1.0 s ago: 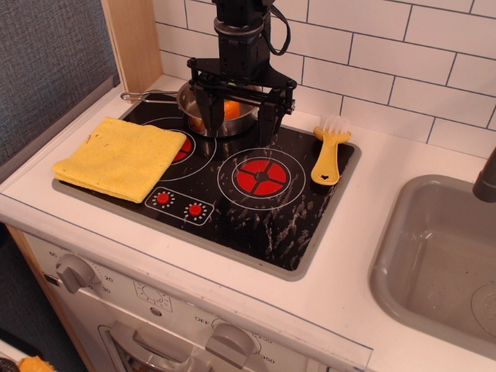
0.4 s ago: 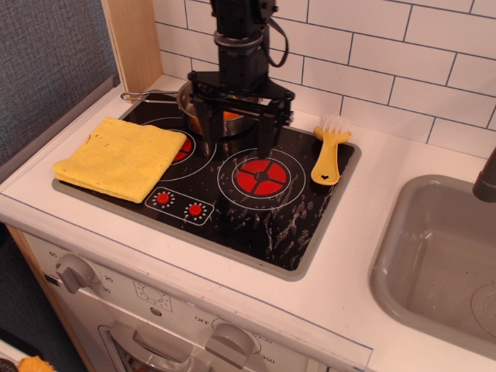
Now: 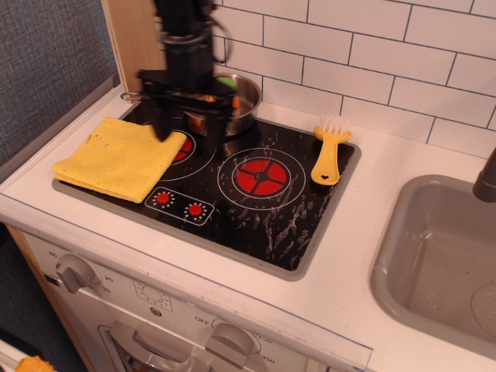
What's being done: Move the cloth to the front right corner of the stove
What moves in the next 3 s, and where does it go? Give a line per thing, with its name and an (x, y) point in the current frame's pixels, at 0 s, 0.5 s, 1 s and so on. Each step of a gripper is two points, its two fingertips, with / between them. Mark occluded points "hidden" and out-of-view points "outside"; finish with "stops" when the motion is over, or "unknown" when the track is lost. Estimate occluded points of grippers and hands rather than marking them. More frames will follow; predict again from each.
yellow cloth: (122, 159) (122, 159) (122, 159) (143, 168) (225, 211) (261, 227) (265, 231)
black robot gripper: (162, 140)/(212, 154) (115, 136)/(157, 150) (103, 152)/(142, 165) (125, 158)/(166, 175) (205, 195)/(250, 216) (251, 216)/(298, 239) (233, 179)/(288, 200)

